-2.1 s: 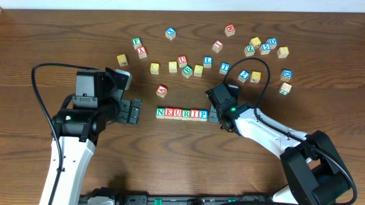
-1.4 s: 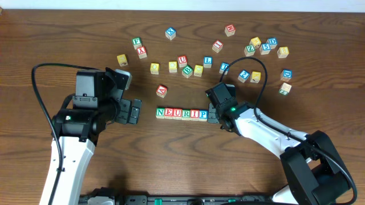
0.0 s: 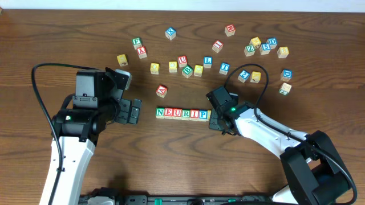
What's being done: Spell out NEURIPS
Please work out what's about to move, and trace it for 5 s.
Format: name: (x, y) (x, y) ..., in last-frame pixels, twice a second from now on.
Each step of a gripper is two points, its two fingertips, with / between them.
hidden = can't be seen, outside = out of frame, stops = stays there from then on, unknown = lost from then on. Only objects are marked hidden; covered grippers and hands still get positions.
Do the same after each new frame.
right gripper: (216, 120)/(242, 121) (214, 121)/(241, 124) (207, 123)/(234, 124) (201, 122)/(228, 120) (201, 122)/(228, 120) (201, 122)/(227, 120) (200, 122)/(227, 120) (201, 121)/(229, 118) (205, 114)/(236, 110) (210, 109)/(244, 105) (216, 113)/(252, 106)

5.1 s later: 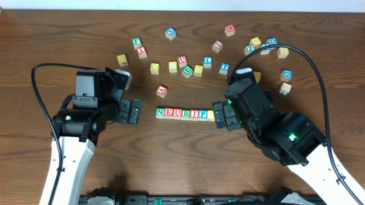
left gripper: (102, 105)/(136, 110) (102, 105)/(136, 110) (101, 107)/(135, 112) (101, 111)/(136, 116) (100, 111)/(136, 116) (99, 107)/(133, 112) (100, 110)/(134, 114) (102, 112)/(135, 117) stops
right gripper: (217, 113)/(254, 106) (217, 113)/(254, 106) (217, 113)/(254, 106) (217, 113)/(254, 106) (217, 113)/(254, 106) (217, 113)/(254, 106) (217, 113)/(254, 106) (217, 113)/(254, 106) (215, 112)/(252, 104) (208, 103)/(244, 93) (240, 114)/(276, 104)

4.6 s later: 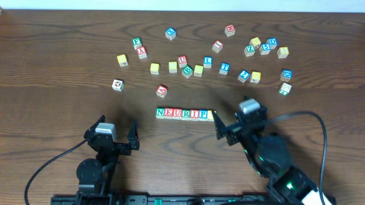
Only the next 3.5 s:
right gripper: (212, 110)/(246, 96) (248, 115)/(284, 106) (248, 120)/(282, 113) stops

